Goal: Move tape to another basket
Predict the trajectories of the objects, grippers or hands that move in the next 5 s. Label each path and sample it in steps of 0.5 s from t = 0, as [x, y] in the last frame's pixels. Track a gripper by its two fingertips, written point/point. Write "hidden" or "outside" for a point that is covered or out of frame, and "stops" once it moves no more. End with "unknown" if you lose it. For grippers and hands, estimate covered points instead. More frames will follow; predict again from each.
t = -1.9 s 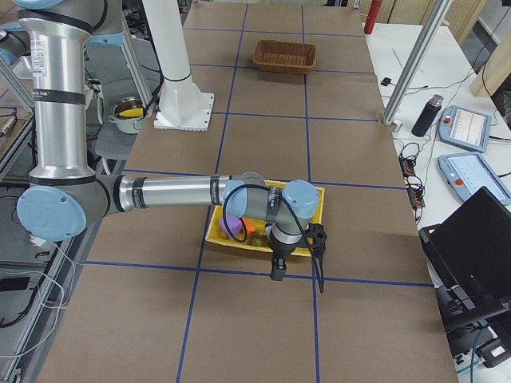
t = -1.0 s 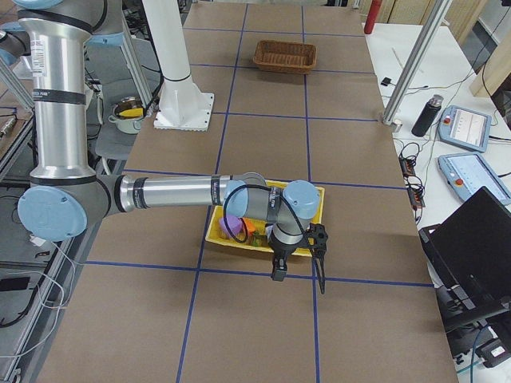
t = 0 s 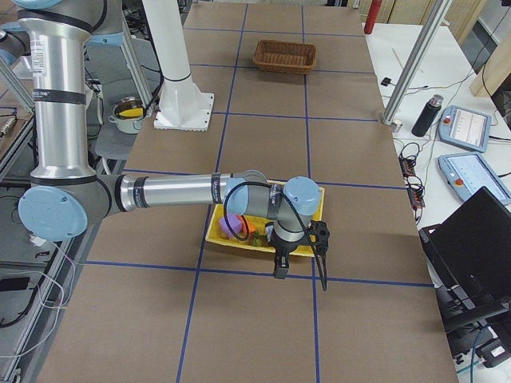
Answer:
yellow tape roll: hidden hidden [274, 207] [274, 207] [274, 207] [274, 207] [274, 207] [274, 207] [274, 207] [275, 206] [277, 193]
robot's right gripper: [277, 246]/[277, 274] [278, 245]/[278, 273] [286, 234]/[288, 261] [301, 208]/[307, 233] [291, 196]/[303, 217] [284, 196]/[297, 214] [279, 201]/[292, 216] [281, 208]/[290, 219] [282, 213]/[292, 224] [281, 213]/[285, 218] [281, 202]/[285, 206]

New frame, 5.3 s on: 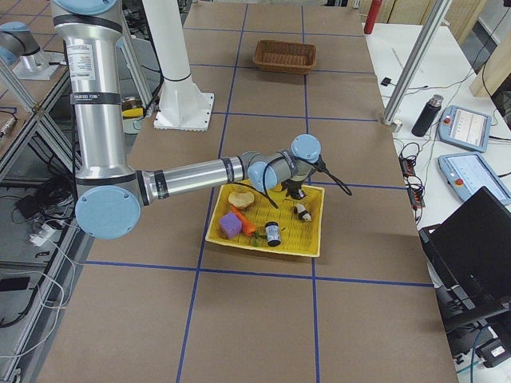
yellow tape roll: [279, 184] [290, 144] [293, 110] [287, 84] [275, 60] [264, 38] [257, 33] [253, 29] stops
robot's left gripper: outside outside outside [314, 7]/[317, 3] [307, 22]/[315, 13] [286, 27]/[296, 16] [279, 19]/[286, 3] [278, 16]/outside [267, 25]/[272, 3] [260, 28]/[265, 8] [256, 27]/[261, 8]
robot's right gripper: [286, 183]/[290, 187] [299, 140]/[301, 144] [296, 112]/[297, 116] [283, 87]/[283, 92] [275, 65]/[274, 70] [262, 50]/[261, 55] [255, 43]/[254, 48] [251, 40]/[251, 45] [251, 37]/[251, 42] [252, 40]/[252, 44] [252, 42]/[252, 47]

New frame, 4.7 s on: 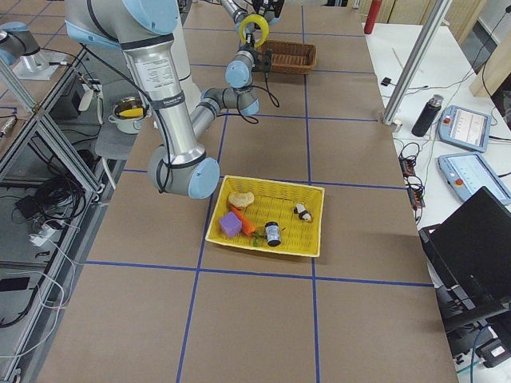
yellow tape roll: [254, 30] [253, 31] [253, 32] [252, 32] [252, 33] [251, 33] [250, 32] [256, 35] [262, 37] [291, 24] [304, 16]
robot's left gripper: [258, 28]/[263, 9] [255, 28]/[260, 8] [252, 30]/[257, 10] [251, 29]/[256, 10] [251, 28]/[255, 13] [251, 28]/[254, 18] [251, 27]/[252, 22] [251, 28]/[252, 23] [260, 32]/[261, 27] [299, 22]/[299, 18] [308, 18]/[308, 17]
robot's right gripper: [252, 41]/[252, 46] [252, 42]/[252, 47] [252, 43]/[251, 47] [251, 43]/[250, 48] [250, 42]/[250, 47] [249, 40]/[249, 49] [250, 34]/[247, 55] [258, 38]/[257, 60] [292, 61]/[293, 84] [327, 82]/[329, 106] [350, 113]/[354, 136]

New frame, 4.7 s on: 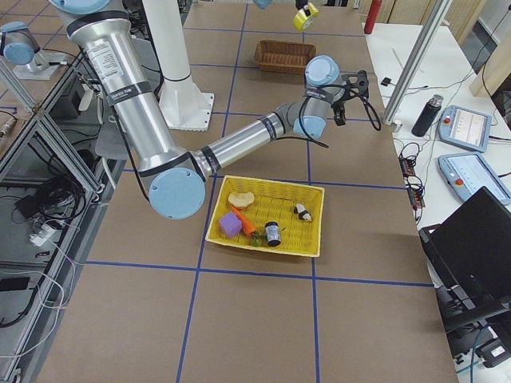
yellow tape roll: [306, 17] [302, 15] [297, 19] [289, 36] [290, 46] [289, 50] [286, 54] stops
robot's left gripper: [307, 18]/[307, 16] [304, 18]/[305, 19] [295, 25]/[295, 27] [288, 43]/[288, 45] [288, 52]/[288, 54] [288, 56]/[288, 58] [284, 61]/[284, 63] [284, 57]/[283, 63] [291, 38]/[289, 47] [303, 2]/[301, 11] outside
robot's right gripper: [340, 96]/[343, 119] [354, 129]/[360, 151] [343, 154]/[352, 174] [324, 160]/[332, 180] [316, 158]/[323, 178] [315, 157]/[321, 177] [315, 155]/[321, 176] [314, 154]/[321, 174] [314, 152]/[321, 173] [309, 160]/[315, 181] [297, 194]/[303, 218]

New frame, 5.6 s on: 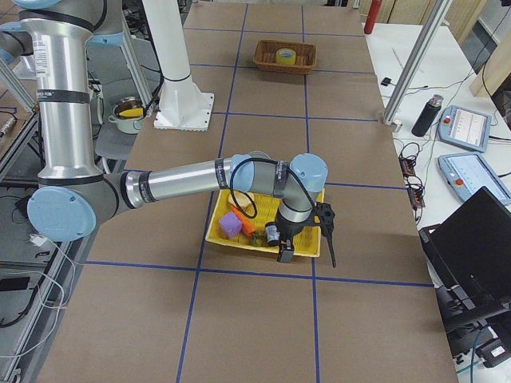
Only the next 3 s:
robot's right gripper: [280, 233]/[281, 260] [272, 243]/[273, 271] [267, 246]/[269, 274] stops

